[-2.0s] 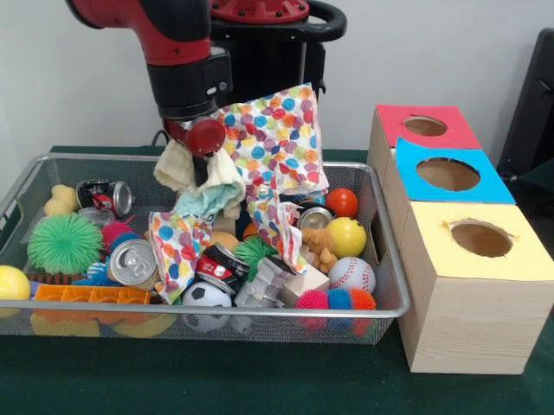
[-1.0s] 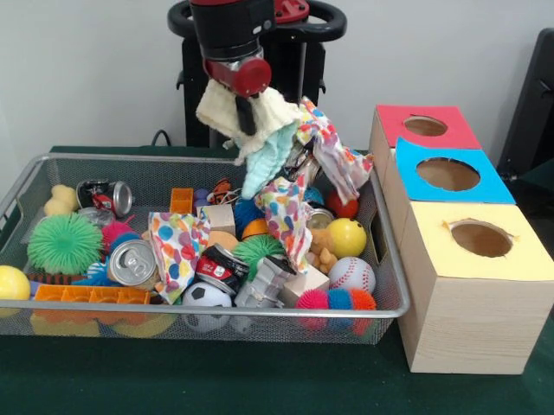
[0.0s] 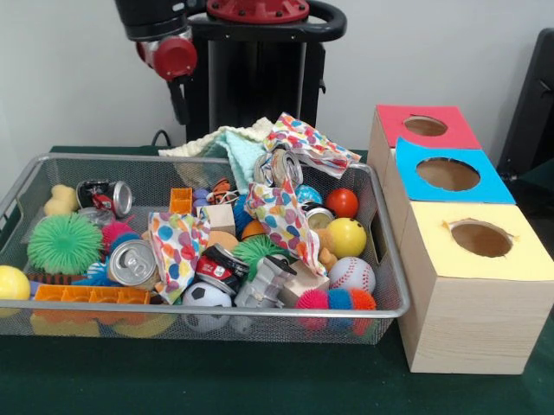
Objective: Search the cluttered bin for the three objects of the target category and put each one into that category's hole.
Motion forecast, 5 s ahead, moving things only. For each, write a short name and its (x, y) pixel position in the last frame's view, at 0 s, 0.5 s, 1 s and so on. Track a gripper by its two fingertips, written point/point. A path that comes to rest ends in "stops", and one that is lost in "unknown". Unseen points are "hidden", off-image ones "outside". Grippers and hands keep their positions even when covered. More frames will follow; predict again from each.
gripper: (179, 119)/(179, 119) (146, 135)/(146, 135) (121, 165)/(116, 161) (98, 174)/(88, 165) (103, 190)/(93, 182) (116, 210)/(108, 202) (128, 214)/(119, 207) (127, 214)/(118, 207) (113, 210)/(104, 203) (101, 212)/(92, 205) (97, 212)/(89, 205)

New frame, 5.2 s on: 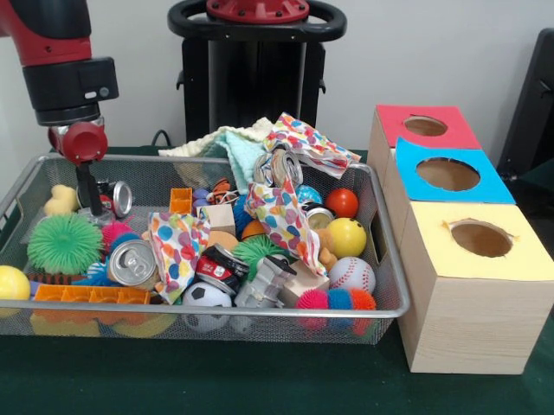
gripper: (96, 211)/(87, 204) (93, 211)/(84, 204) (97, 214)/(89, 207) (101, 216)/(93, 209) (103, 217)/(95, 211) (105, 218)/(96, 212) (101, 218)/(93, 211) (85, 217)/(78, 210) (76, 218)/(69, 212) stops

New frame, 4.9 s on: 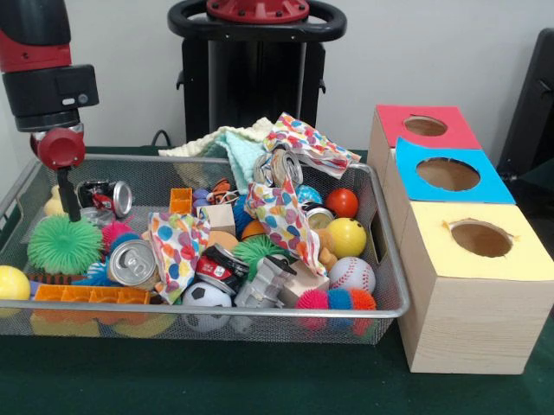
gripper: (75, 218)/(68, 211) (71, 216)/(64, 210) (66, 211)/(59, 204) (81, 203)/(73, 197) (101, 198)/(93, 192) (109, 199)/(99, 193) (119, 203)/(109, 196) (124, 205)/(114, 199) (110, 210)/(100, 204) (99, 216)/(88, 210) (89, 219)/(78, 213)

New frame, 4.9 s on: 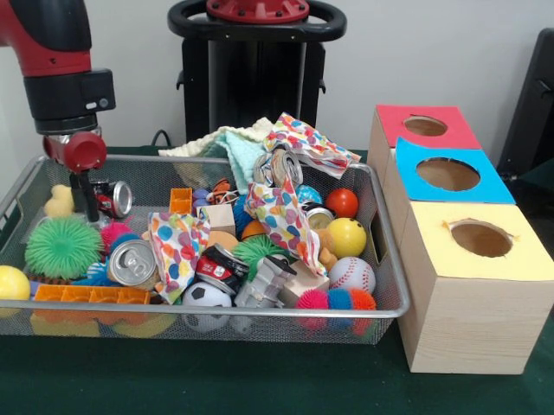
gripper: (92, 218)/(81, 212) (88, 220)/(76, 213) (87, 220)/(75, 213) (83, 221)/(71, 215) (77, 222)/(66, 215) (77, 222)/(66, 215) (71, 220)/(61, 213) (67, 219)/(57, 212) (68, 217)/(59, 210) (70, 212)/(60, 204) (69, 210)/(60, 203)

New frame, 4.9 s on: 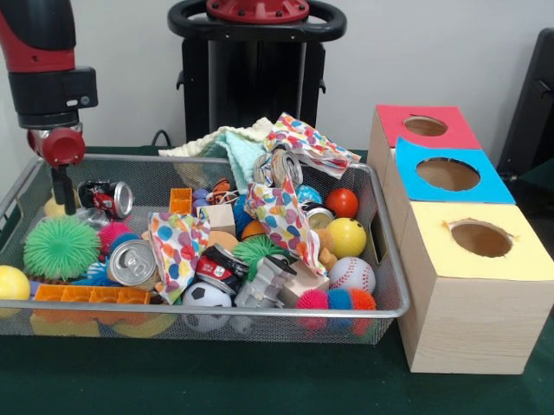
gripper: (70, 211)/(61, 203) (72, 208)/(64, 200) (93, 206)/(83, 200) (99, 210)/(90, 204) (100, 213)/(91, 208) (102, 213)/(93, 209) (109, 214)/(98, 209) (108, 215)/(97, 210) (104, 214)/(93, 209) (94, 211)/(84, 205) (93, 211)/(83, 205)

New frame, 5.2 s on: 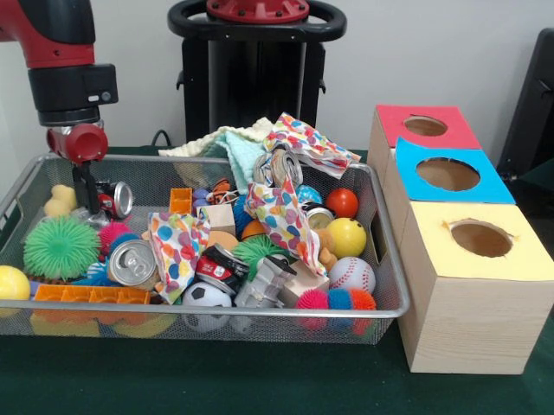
gripper: (93, 211)/(83, 205) (91, 214)/(81, 208) (79, 213)/(70, 207) (77, 212)/(68, 207) (77, 212)/(68, 207) (77, 212)/(68, 207) (75, 213)/(66, 207) (75, 213)/(66, 207) (76, 213)/(66, 207) (75, 213)/(65, 207) (77, 210)/(68, 203)

